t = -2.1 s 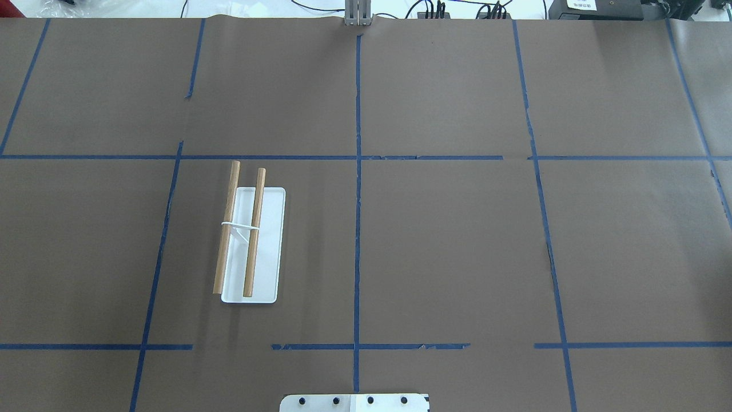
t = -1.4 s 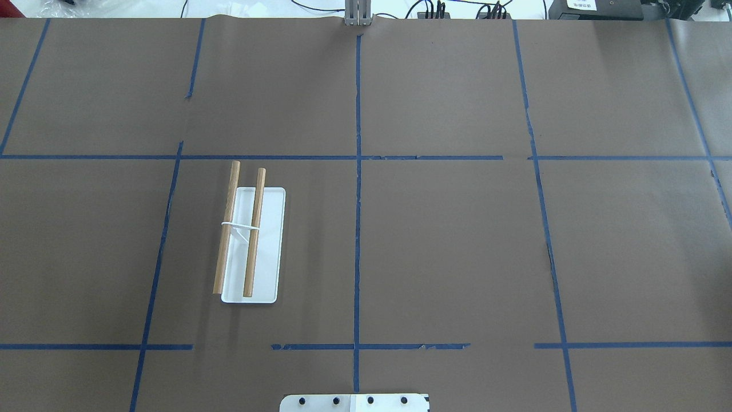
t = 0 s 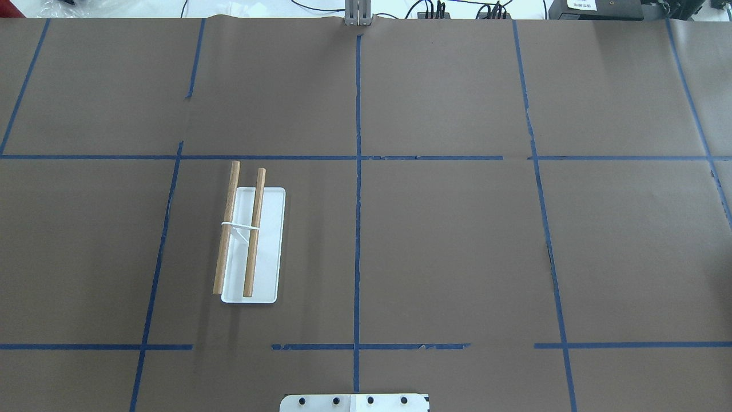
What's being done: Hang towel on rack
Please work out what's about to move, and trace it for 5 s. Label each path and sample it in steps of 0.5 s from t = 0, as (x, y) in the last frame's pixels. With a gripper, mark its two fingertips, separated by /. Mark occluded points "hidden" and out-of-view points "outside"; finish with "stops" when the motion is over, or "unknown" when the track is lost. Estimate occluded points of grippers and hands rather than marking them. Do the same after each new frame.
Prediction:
purple towel: hidden hidden hidden hidden (725, 177) (654, 167) (561, 154) (468, 140) (426, 154) (393, 167) (376, 171)
robot's left gripper: outside outside outside outside outside outside (95, 72)/(137, 59) (226, 118)/(269, 89) (297, 151)/(337, 115) (316, 163)/(350, 128) (324, 162)/(350, 135)
robot's right gripper: outside outside outside outside outside (685, 116)/(686, 115) (580, 120)/(581, 119) (495, 126)/(496, 125) (441, 147)/(442, 145) (412, 159)/(413, 158) (401, 160)/(402, 158)

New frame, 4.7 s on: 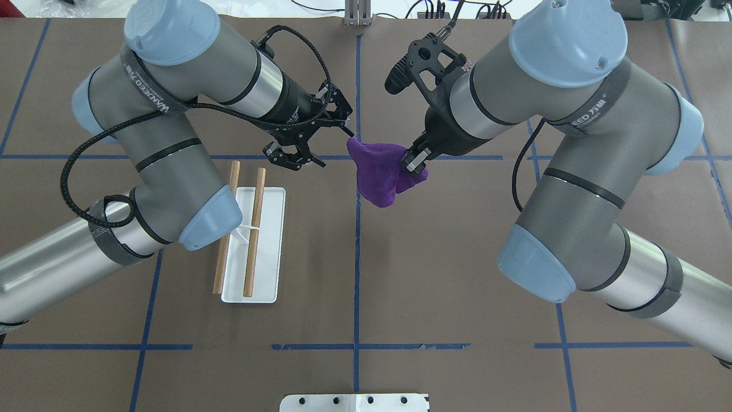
purple towel: (383, 171) (372, 171) (370, 175) (369, 180) (366, 185) (324, 196) (281, 206) (250, 211) (242, 211) (252, 213) (253, 214)
robot's left gripper: (320, 163)/(350, 132) (325, 163)/(350, 136) (330, 161)/(349, 141) (341, 152)/(342, 151) (337, 154)/(338, 153) (296, 171)/(296, 170) (236, 186)/(236, 186) (171, 185)/(172, 185) (155, 188)/(167, 186) (86, 177)/(126, 182) outside
robot's right gripper: (409, 160)/(410, 159) (397, 160)/(398, 159) (393, 160)/(395, 159) (394, 160)/(395, 159) (393, 182)/(410, 166) (441, 183)/(480, 157) (520, 151)/(559, 125) (619, 132)/(651, 103) (664, 125)/(697, 98) outside outside

